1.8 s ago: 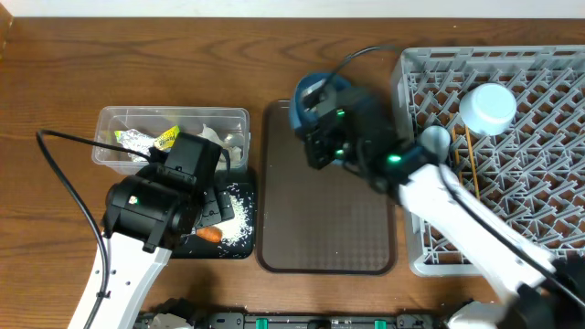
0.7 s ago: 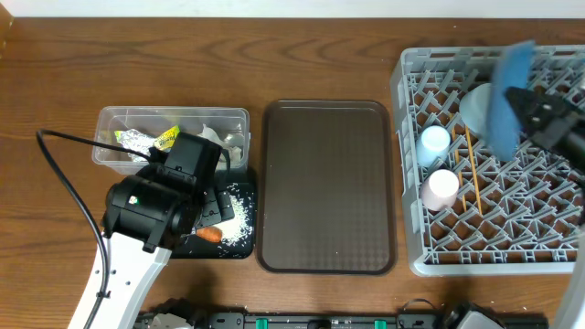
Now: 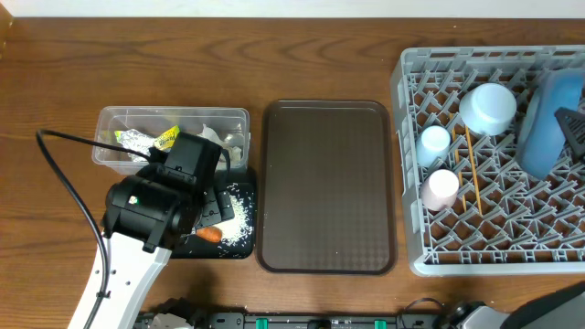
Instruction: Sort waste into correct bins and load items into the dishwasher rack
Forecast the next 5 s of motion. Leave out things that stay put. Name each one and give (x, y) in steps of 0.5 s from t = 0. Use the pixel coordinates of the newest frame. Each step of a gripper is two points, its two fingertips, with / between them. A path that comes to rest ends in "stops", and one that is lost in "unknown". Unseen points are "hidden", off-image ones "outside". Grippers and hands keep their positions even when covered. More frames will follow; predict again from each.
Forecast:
large blue bowl: (549, 123) (543, 129) (554, 145) (556, 164) (554, 181) (554, 181) (553, 190) (552, 199) stops
robot's right gripper: (561, 112)/(561, 112) (559, 118)/(559, 118) (580, 130)/(580, 130) outside outside outside outside/(583, 205) (580, 171)/(580, 184) (438, 139)/(455, 144) (399, 151)/(414, 151) (408, 162)/(409, 162)

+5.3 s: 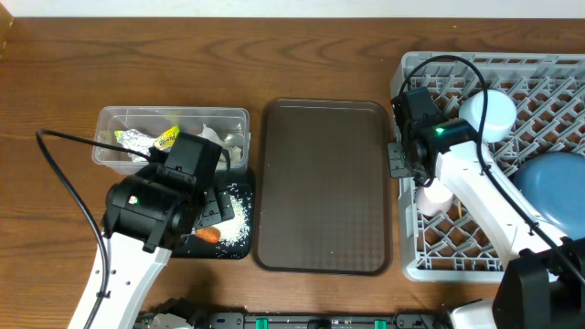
robot's right gripper: (410, 162)/(411, 162) (418, 157)/(419, 157) (418, 159)/(420, 159) (416, 160)/(428, 156) (392, 147)/(392, 147) (371, 176)/(371, 176) (374, 184)/(374, 184) (381, 190)/(381, 190) (386, 186)/(386, 186) (385, 183)/(385, 183) (379, 188)/(379, 188)

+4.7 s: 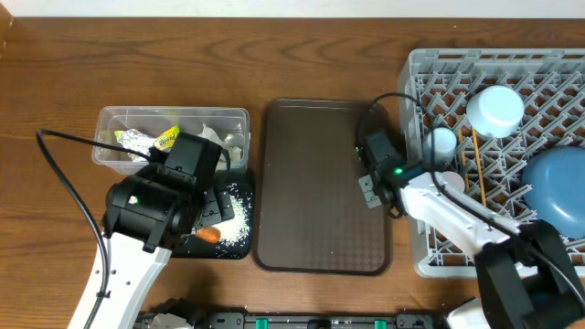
robot's right gripper: (381, 184)/(381, 184) (386, 187)/(386, 187) (388, 181)/(388, 181) (390, 179)/(390, 179) (319, 210)/(327, 203) (293, 265)/(302, 248) (300, 287)/(305, 271) (311, 288)/(315, 276) (324, 287)/(325, 282) (325, 284)/(327, 279) (326, 287)/(329, 279)

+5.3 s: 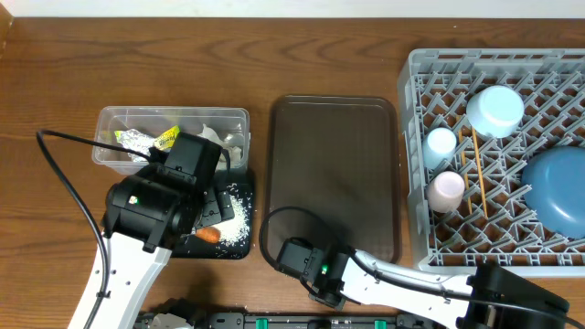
robot's right gripper: (331, 283)/(334, 275) (315, 289)/(318, 280) (307, 289)/(312, 265) (311, 281)/(315, 262) (317, 275)/(318, 265) (320, 269)/(320, 268) stops

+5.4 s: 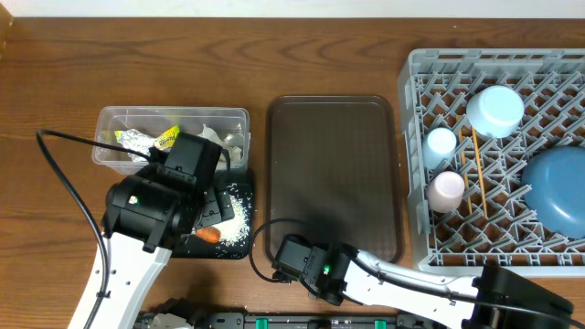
robot's right gripper: (323, 269)/(323, 269) (324, 286)/(327, 261) (319, 289)/(322, 261) (319, 258)/(340, 215) (322, 251)/(346, 210) (323, 250)/(348, 209) (325, 249)/(349, 208) (315, 237)/(341, 197) (292, 191)/(328, 147) (432, 160)/(505, 131) (428, 185)/(490, 163)

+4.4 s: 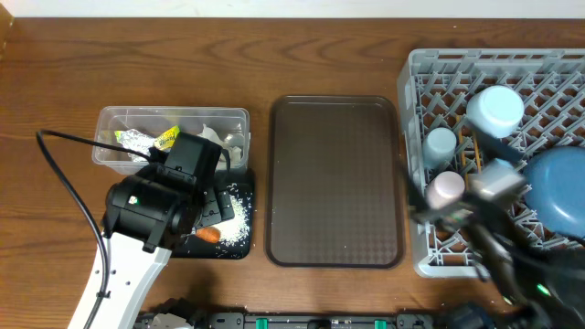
robot's left gripper: (162, 217)/(215, 203) (162, 217)/(215, 203) (162, 217)/(215, 203) (162, 217)/(215, 203) (162, 217)/(215, 203) (162, 217)/(215, 203) (162, 217)/(215, 203) (146, 229)/(201, 211) (126, 225)/(177, 210) (180, 191)/(221, 189) (200, 187)/(237, 189)
robot's right gripper: (407, 158)/(474, 124) (436, 185)/(502, 162) (430, 179)/(491, 164) (412, 189)/(463, 178) (408, 195)/(458, 182) stops

